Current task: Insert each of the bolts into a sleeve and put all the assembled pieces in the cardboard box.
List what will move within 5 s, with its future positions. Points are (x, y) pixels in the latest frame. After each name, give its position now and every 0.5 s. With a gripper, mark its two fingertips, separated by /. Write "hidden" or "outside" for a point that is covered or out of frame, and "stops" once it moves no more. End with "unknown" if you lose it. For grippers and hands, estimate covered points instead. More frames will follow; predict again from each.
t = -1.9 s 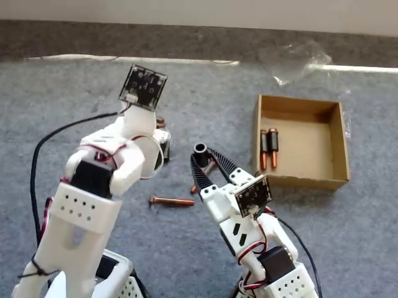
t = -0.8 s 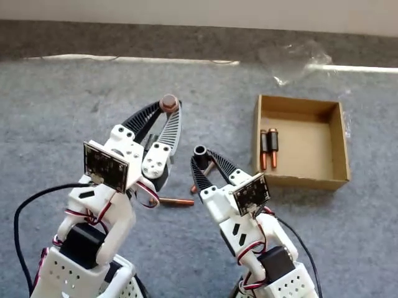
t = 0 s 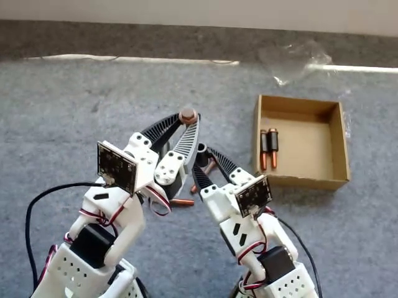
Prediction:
copper bolt: (188, 127) (187, 124) (187, 124) (188, 126) (190, 129) (194, 132) (190, 133) (192, 143) (194, 152) (197, 156) (204, 157)
black sleeve: (201, 155) (196, 156) (193, 159) (193, 160) (194, 160) (195, 160) (195, 159) (197, 159) (197, 159) (198, 157) (203, 155)
left gripper: (181, 116)/(198, 116) (179, 113)/(198, 113) (180, 113)/(198, 113) (180, 115)/(198, 115) (183, 118)/(201, 118) (187, 121)/(205, 122) (183, 122)/(200, 123) (186, 131)/(201, 133) (188, 139)/(203, 141) (190, 139)/(217, 150) (169, 135)/(196, 147)
right gripper: (193, 156)/(208, 148) (187, 156)/(202, 149) (184, 158)/(198, 151) (184, 159)/(199, 151) (186, 159)/(200, 151) (187, 160)/(202, 152) (187, 159)/(201, 151) (189, 159)/(204, 151) (190, 159)/(205, 151) (190, 158)/(206, 150) (196, 155)/(211, 148)

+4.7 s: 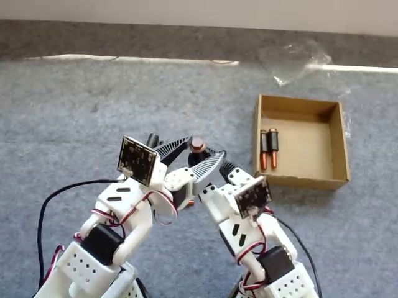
copper bolt: (198, 158) (207, 156) (216, 154) (239, 149) (272, 142) (288, 140) (288, 149) (287, 137) (286, 140) stops
black sleeve: (198, 156) (207, 154) (216, 152) (239, 147) (272, 140) (289, 134) (288, 140) hidden (285, 135) (285, 135) hidden
left gripper: (191, 138)/(224, 153) (155, 133)/(178, 143) (119, 128)/(132, 133) (108, 131)/(116, 133) (114, 140)/(120, 141) (116, 143)/(121, 143) (116, 143)/(121, 143) (115, 140)/(121, 140) (115, 139)/(120, 139) (110, 140)/(116, 138) (104, 139)/(110, 138)
right gripper: (190, 157)/(206, 150) (199, 154)/(215, 147) (208, 151)/(224, 145) (231, 145)/(248, 141) (263, 137)/(281, 137) (280, 134)/(297, 134) (282, 139)/(295, 140) (282, 129)/(295, 130) (279, 133)/(295, 134) (282, 118)/(299, 119) (260, 106)/(277, 106)

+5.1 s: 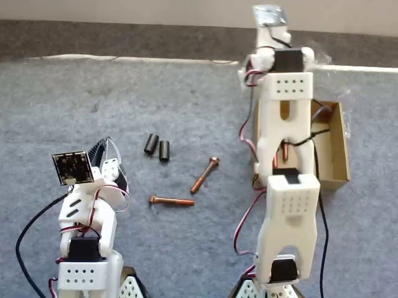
black sleeve: (164, 151) (164, 151) hidden hidden hidden (164, 151) (164, 151) (164, 151) (164, 151) (165, 150) (169, 124)
left gripper: (103, 139)/(109, 138) (98, 140)/(104, 138) (80, 142)/(86, 140) (75, 143)/(81, 141) stops
right gripper: (254, 104)/(272, 104) (205, 128)/(221, 123) (172, 149)/(187, 143) (161, 153)/(176, 147) (154, 153)/(170, 148) (150, 151)/(167, 148) (156, 149)/(173, 148) (156, 153)/(172, 151) (157, 152)/(172, 151) (158, 151)/(172, 150) (163, 125)/(176, 122)

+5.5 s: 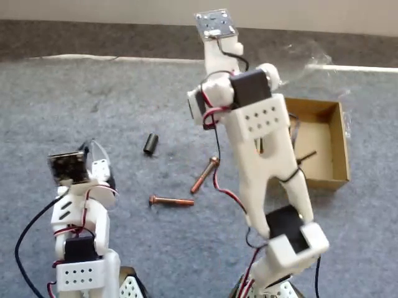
black sleeve: (210, 120) hidden (249, 164) (253, 176) (252, 178) (256, 178) (259, 178) (261, 178) (262, 178) stops
left gripper: (87, 142)/(93, 140) (123, 152)/(131, 152) (127, 161)/(139, 166) (126, 158)/(144, 169) (157, 160)/(173, 172) (176, 163)/(190, 173) (189, 165)/(202, 173) (197, 166)/(210, 174) (199, 165)/(211, 173) (200, 166)/(212, 172) (198, 167)/(208, 174)
right gripper: (203, 121)/(217, 118) (251, 140)/(266, 137) (239, 162)/(256, 159) (244, 173)/(261, 170) (244, 176)/(261, 173) (248, 175)/(265, 172) (250, 174)/(267, 172) (252, 174)/(269, 172) (253, 174)/(270, 172) stops

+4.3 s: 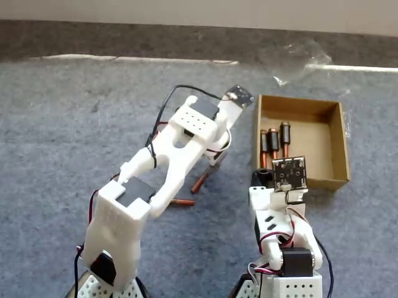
copper bolt: (205, 175) hidden hidden hidden (189, 158) (164, 144) (148, 136) hidden hidden hidden (144, 109)
black sleeve: (264, 178) (264, 178) (264, 178) (264, 178) (264, 178) (251, 179) (230, 176) (210, 167) (195, 161) (192, 162) (192, 165)
left gripper: (201, 165)/(213, 172) (199, 167)/(210, 173) (197, 168)/(206, 175) (195, 160)/(203, 167) (191, 146)/(200, 151) (164, 131)/(174, 136) (147, 122)/(157, 127) (142, 122)/(154, 126) (143, 116)/(157, 119) (139, 107)/(155, 108) (134, 97)/(152, 96)
right gripper: (255, 174)/(272, 172) (255, 174)/(272, 172) (255, 174)/(272, 172) (255, 174)/(272, 172) (255, 174)/(272, 172) (242, 176)/(259, 172) (221, 173)/(236, 168) (201, 164)/(215, 157) (186, 159)/(200, 151) (183, 159)/(197, 151) (183, 161)/(197, 153)

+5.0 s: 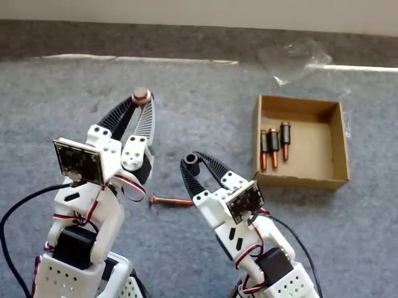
copper bolt: (144, 109) (159, 117) (174, 125) (189, 133) (190, 138) (190, 144) (188, 151) (187, 158) (188, 162) (188, 164) (192, 162)
left gripper: (134, 97)/(152, 96) (150, 106)/(167, 105) (166, 114)/(183, 114) (182, 122)/(199, 124) (182, 127)/(199, 129) (183, 132)/(200, 134) (180, 139)/(197, 141) (179, 146)/(195, 147) (181, 143)/(207, 154) (175, 137)/(214, 158) (153, 128)/(196, 145)

